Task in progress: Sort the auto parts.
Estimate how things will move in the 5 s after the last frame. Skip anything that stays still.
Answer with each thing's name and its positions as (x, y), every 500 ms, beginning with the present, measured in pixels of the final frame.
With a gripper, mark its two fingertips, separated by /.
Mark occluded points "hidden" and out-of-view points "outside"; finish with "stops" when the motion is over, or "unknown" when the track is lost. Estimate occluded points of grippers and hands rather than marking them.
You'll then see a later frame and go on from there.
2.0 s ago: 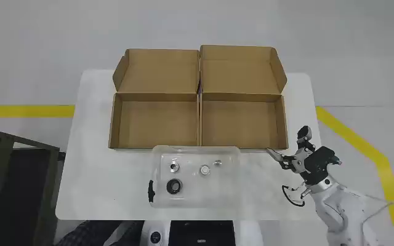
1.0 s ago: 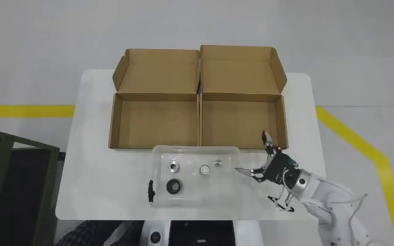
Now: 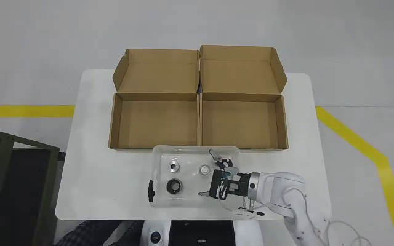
white spray bottle: (204, 170) (204, 170) (204, 171) (203, 173) (202, 173) (211, 160) (222, 145) (232, 129) (228, 120) (221, 110) (217, 106)
robot's right gripper: (199, 196)/(209, 152) (199, 195)/(208, 153) (198, 187)/(204, 158) (198, 177)/(200, 164) (194, 181)/(197, 167) (205, 162)/(209, 148) (223, 136)/(227, 125) (231, 128)/(234, 118) (221, 121)/(228, 112) (213, 110)/(222, 101) (211, 105)/(220, 98)

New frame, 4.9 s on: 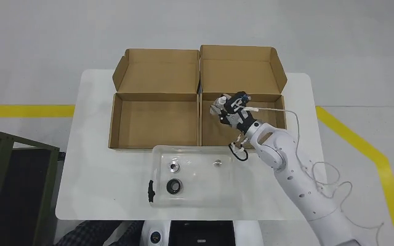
robot's right gripper: (211, 105)/(220, 98) (209, 108)/(217, 101) (205, 115)/(229, 93) (202, 141)/(227, 106) (200, 181)/(217, 139) (205, 195)/(218, 153) (206, 188)/(217, 154) (209, 176)/(217, 153) (211, 173)/(218, 153) (212, 167)/(216, 157) (208, 167)/(210, 161)

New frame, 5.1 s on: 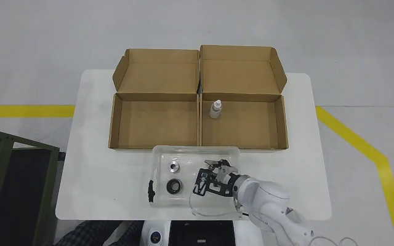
small yellowish vial with silver cap: (211, 167) (201, 170) (197, 167) (212, 148) (225, 137) (221, 137) (217, 133) (230, 123) (231, 119) hidden hidden
robot's right gripper: (206, 168)/(208, 162) (196, 172)/(199, 166) (193, 170)/(195, 162) (208, 152)/(211, 144) (221, 140)/(225, 132) (217, 140)/(220, 132) (213, 135)/(217, 128) (224, 124)/(228, 118) (226, 118)/(229, 113) (225, 118)/(228, 114) (220, 121)/(230, 107)

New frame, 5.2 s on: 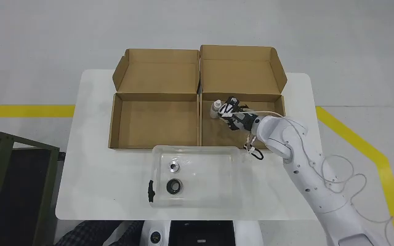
silver metal bushing: (174, 167) (174, 167) (174, 167) (174, 167) (174, 167) (174, 167) (174, 166) (173, 166) (178, 161) (193, 149) (205, 142)
robot's right gripper: (220, 119)/(230, 104) (211, 135)/(222, 114) (194, 166)/(201, 140) (185, 177)/(189, 156) (182, 175)/(184, 156) (175, 177)/(177, 158) (171, 176)/(173, 158) (169, 172)/(170, 161) (170, 171)/(171, 158) (187, 155)/(191, 142) (201, 146)/(205, 134)

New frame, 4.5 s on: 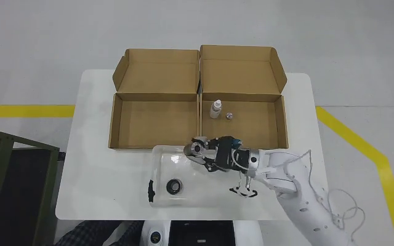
silver metal bushing: (193, 149) (205, 142) (212, 136) (205, 133) (191, 129) (184, 121) (181, 116) hidden hidden hidden hidden
robot's right gripper: (187, 155)/(191, 142) (201, 146)/(205, 134) (208, 140)/(212, 129) (197, 140)/(201, 129) (184, 133)/(189, 123) (178, 123)/(183, 113) (175, 115)/(180, 106) (175, 114)/(180, 105) (175, 115)/(181, 104) (171, 117)/(180, 101) (164, 125)/(172, 106)

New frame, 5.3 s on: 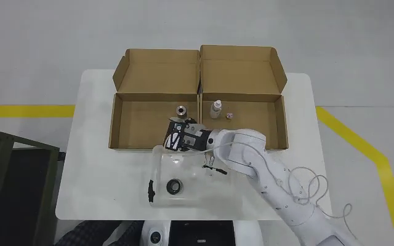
black cylindrical sleeve: (174, 186) (174, 186) (174, 186) (174, 186) (174, 186) (172, 187) (171, 183) (176, 173) (189, 157) (198, 146) (199, 143)
robot's right gripper: (166, 141)/(173, 119) (176, 175)/(182, 149) (182, 194)/(186, 166) (181, 196)/(183, 169) (175, 202)/(176, 174) (170, 197)/(170, 176) (167, 192)/(167, 174) (171, 183)/(173, 164) (185, 166)/(189, 147) (194, 153)/(199, 136) (192, 151)/(197, 134)

